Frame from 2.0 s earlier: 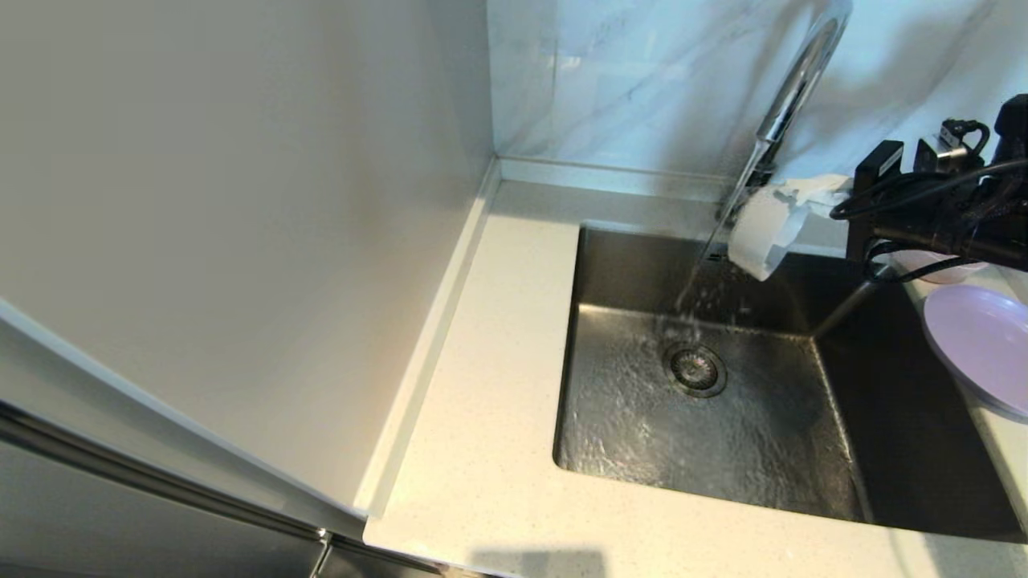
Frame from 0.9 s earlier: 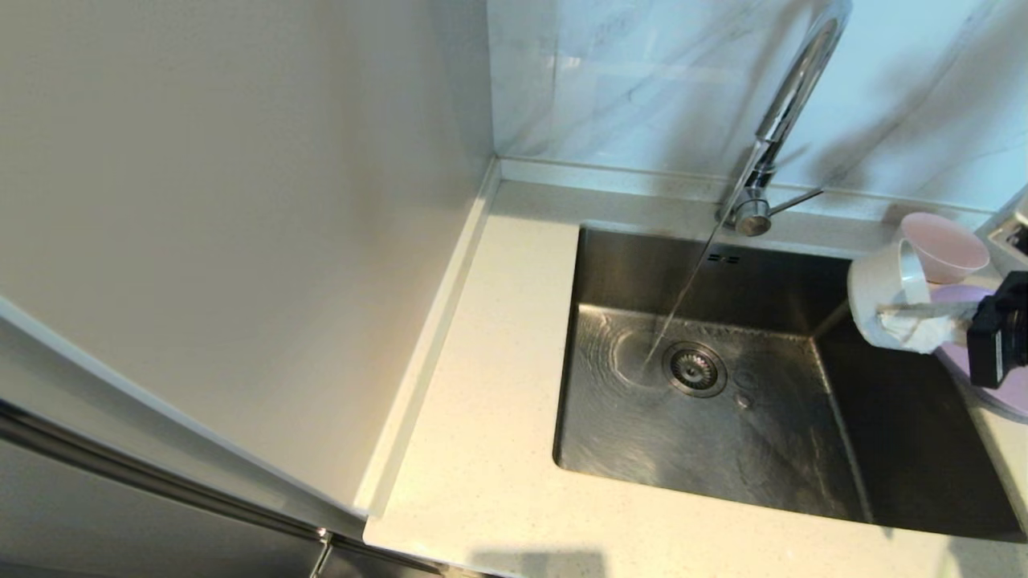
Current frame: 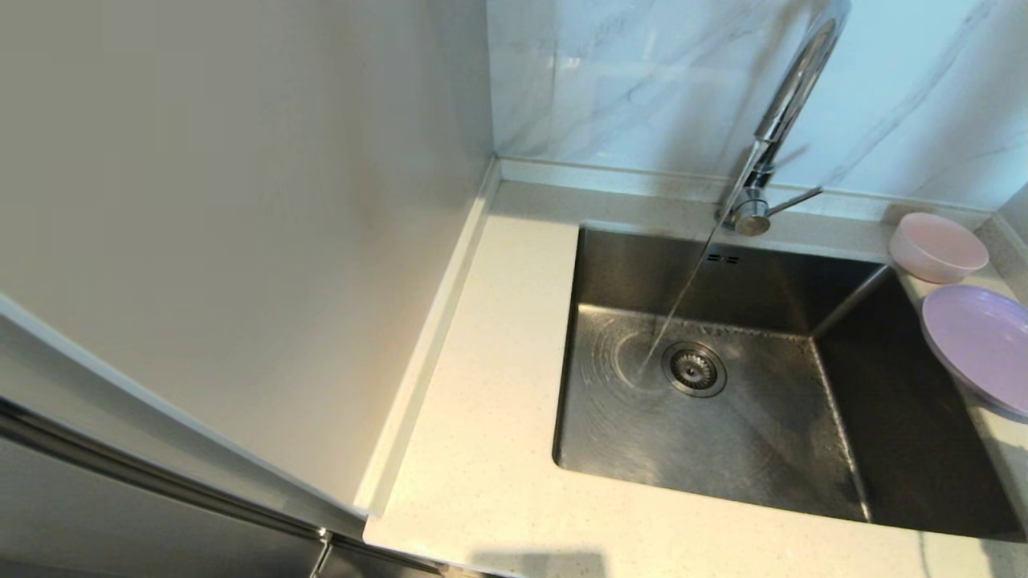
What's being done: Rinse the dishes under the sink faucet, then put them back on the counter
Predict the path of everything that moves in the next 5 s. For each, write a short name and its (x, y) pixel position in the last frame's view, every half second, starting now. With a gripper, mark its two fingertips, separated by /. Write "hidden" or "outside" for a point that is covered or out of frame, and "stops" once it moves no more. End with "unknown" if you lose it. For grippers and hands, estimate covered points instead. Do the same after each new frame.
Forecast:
robot's right gripper: outside outside outside outside outside outside (961, 342)/outside (908, 300)/(910, 301) (835, 285)/(836, 285) (819, 235)/(821, 235) (813, 206)/(815, 206)

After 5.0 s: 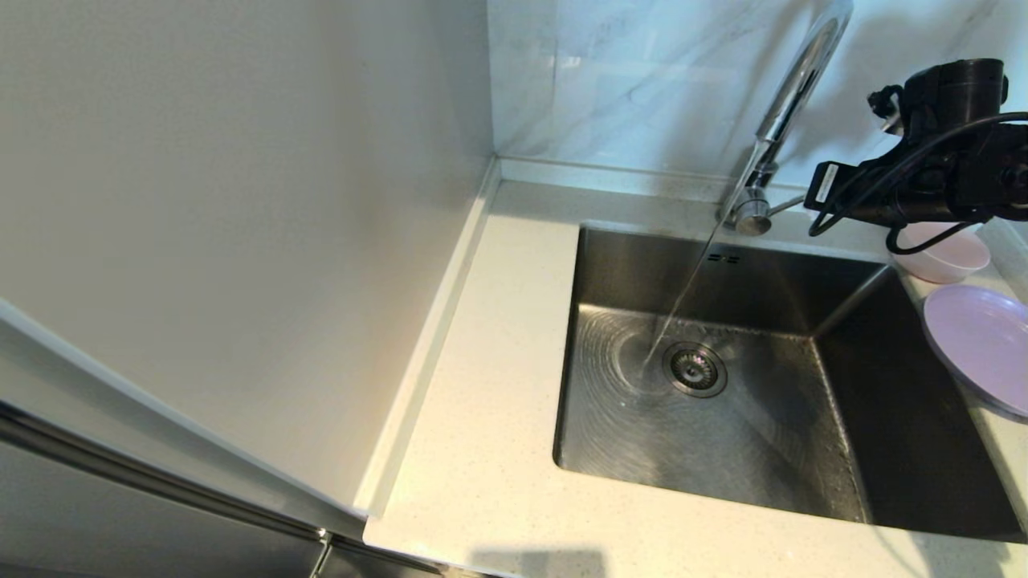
robot's right gripper: (813, 206)/(815, 206) (809, 181)/(811, 182) (827, 162)/(828, 162) (861, 202)/(863, 202) (936, 269)/(939, 269) outside outside outside outside outside outside

